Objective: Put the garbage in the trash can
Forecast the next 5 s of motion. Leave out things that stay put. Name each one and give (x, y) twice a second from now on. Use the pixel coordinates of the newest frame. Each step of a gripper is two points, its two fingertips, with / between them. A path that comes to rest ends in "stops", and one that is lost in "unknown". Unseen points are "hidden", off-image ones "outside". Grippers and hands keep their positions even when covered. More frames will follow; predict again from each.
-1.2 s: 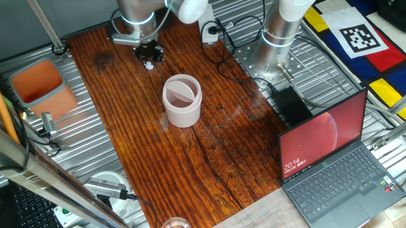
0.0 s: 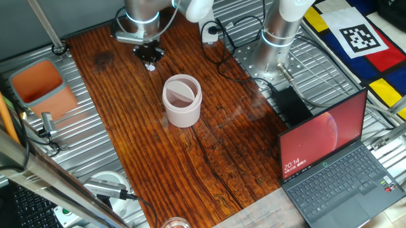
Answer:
crumpled white paper: (150, 67) (146, 64) (144, 66) (147, 73) (156, 82) (164, 92) (171, 99) (173, 100) hidden hidden hidden
gripper: (151, 65)/(150, 65) (145, 62)/(145, 62) (145, 64)/(145, 64) (149, 72)/(148, 71) (158, 80)/(157, 80) (167, 88)/(167, 88) (172, 95)/(172, 95) (176, 97)/(176, 97) (178, 98)/(177, 98) (180, 99)/(174, 97) (178, 89)/(168, 86)

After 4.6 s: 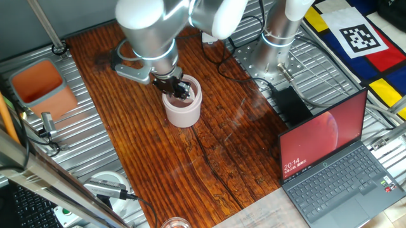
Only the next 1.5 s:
gripper: (180, 98)/(173, 96) (178, 88)/(169, 85) (175, 84)/(175, 84) (176, 83)/(176, 83)

